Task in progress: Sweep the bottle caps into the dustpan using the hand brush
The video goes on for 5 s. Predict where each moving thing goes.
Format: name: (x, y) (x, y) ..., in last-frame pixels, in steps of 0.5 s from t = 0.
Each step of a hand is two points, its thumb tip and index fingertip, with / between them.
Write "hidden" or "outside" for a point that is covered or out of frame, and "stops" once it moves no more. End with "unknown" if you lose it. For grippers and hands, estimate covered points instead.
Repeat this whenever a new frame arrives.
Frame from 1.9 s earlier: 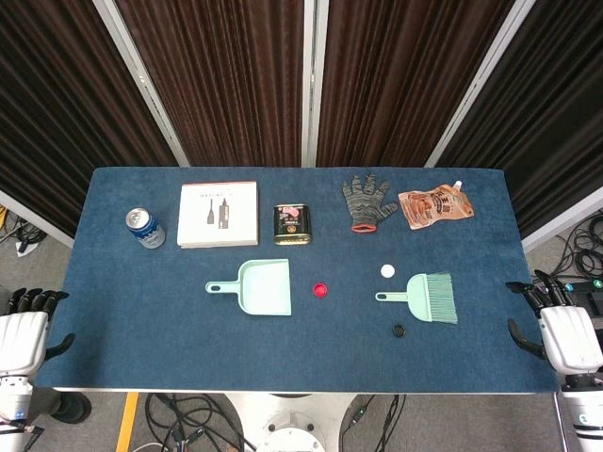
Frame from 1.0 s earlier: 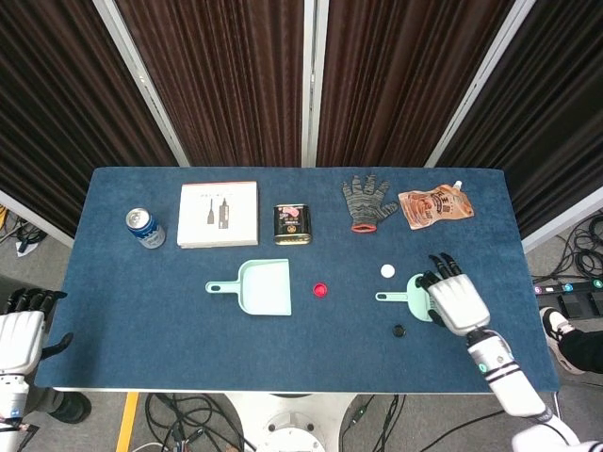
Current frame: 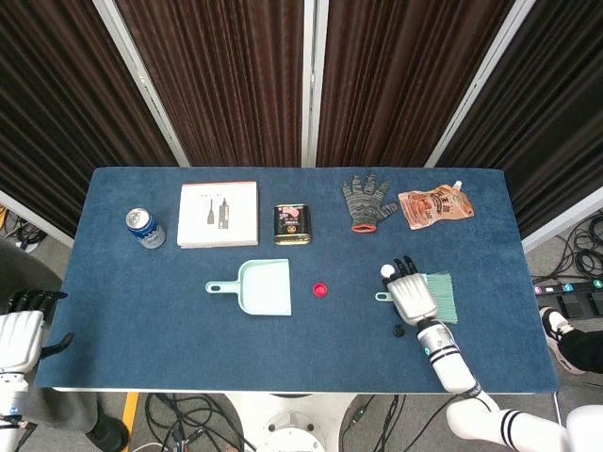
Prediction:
mint green hand brush: (425, 298) (425, 298) (423, 297) (445, 254) (448, 255) (449, 260) (449, 264) (441, 268) (410, 271) (366, 273) (324, 291)
left robot hand: (73, 334)/(66, 295) (74, 335)/(68, 296) (87, 319)/(87, 280) (140, 297)/(149, 262) (187, 300)/(195, 268) (212, 297)/(220, 270) (216, 295)/(224, 270) stops
right robot hand: (395, 301)/(383, 281) (395, 303)/(384, 281) (397, 303)/(385, 278) (418, 264)/(413, 236) (424, 262)/(419, 234) (428, 265)/(423, 237) (428, 268)/(424, 240) (422, 271)/(417, 244) (392, 272)/(386, 248) (349, 276)/(342, 255) (310, 296)/(302, 274)

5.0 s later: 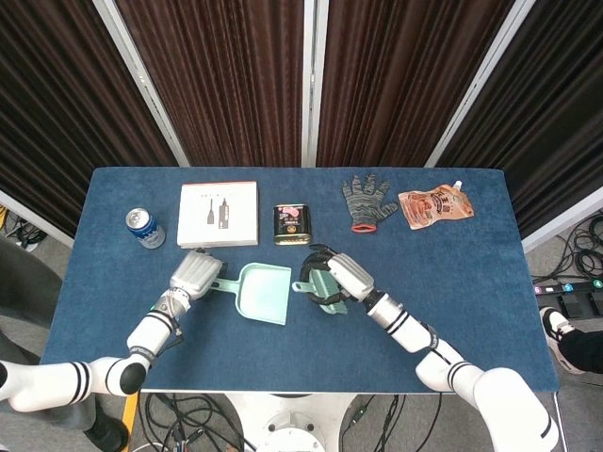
mint green dustpan: (257, 293) (259, 296) (258, 295) (257, 295) (258, 295) (260, 295) (263, 297) (266, 299) (266, 301) stops
mint green hand brush: (324, 291) (332, 295) (383, 321) (397, 330) (370, 318) (337, 305) (309, 297) (292, 297) (295, 302) (322, 316) (316, 315)
red bottle cap: hidden (310, 291) (310, 291) (310, 291) (310, 291) hidden hidden hidden hidden (287, 297) (289, 298)
white bottle cap: hidden (318, 300) (318, 300) (318, 300) (318, 300) hidden hidden hidden hidden (293, 308) (295, 309)
left robot hand: (215, 292)/(226, 268) (216, 293)/(228, 269) (215, 292)/(227, 269) (215, 292)/(226, 268) (216, 292)/(228, 268) (218, 292)/(230, 269) (221, 294)/(233, 270) (224, 295)/(236, 272) (223, 297)/(236, 273) stops
right robot hand: (310, 296)/(302, 274) (319, 298)/(313, 280) (367, 323)/(363, 304) (380, 332)/(376, 313) (353, 321)/(349, 302) (320, 307)/(315, 287) (292, 298)/(287, 279) (274, 296)/(270, 280) (277, 302)/(273, 286) (305, 319)/(301, 301) (299, 317)/(294, 300)

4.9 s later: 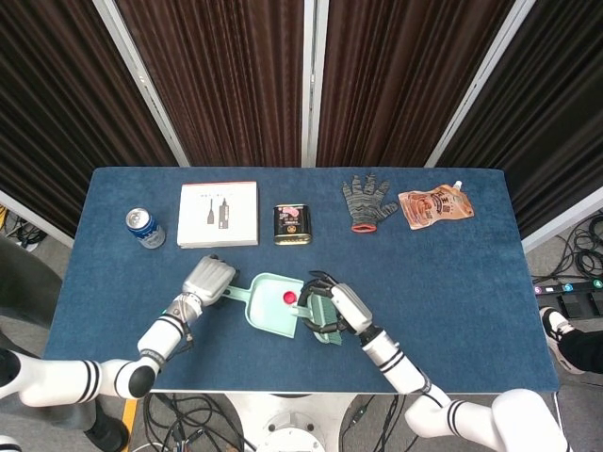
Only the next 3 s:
mint green hand brush: (321, 316) (296, 309) (292, 300) (302, 289) (364, 274) (396, 279) (401, 282)
left robot hand: (225, 299)/(238, 276) (229, 301)/(242, 277) (230, 300)/(243, 276) (230, 298)/(242, 273) (218, 288)/(231, 254) (164, 269)/(167, 231) (92, 283)/(85, 243)
right robot hand: (304, 319)/(300, 301) (277, 309)/(273, 293) (274, 299)/(271, 283) (284, 289)/(281, 272) (346, 281)/(339, 261) (380, 287)/(365, 256) (446, 284)/(439, 241)

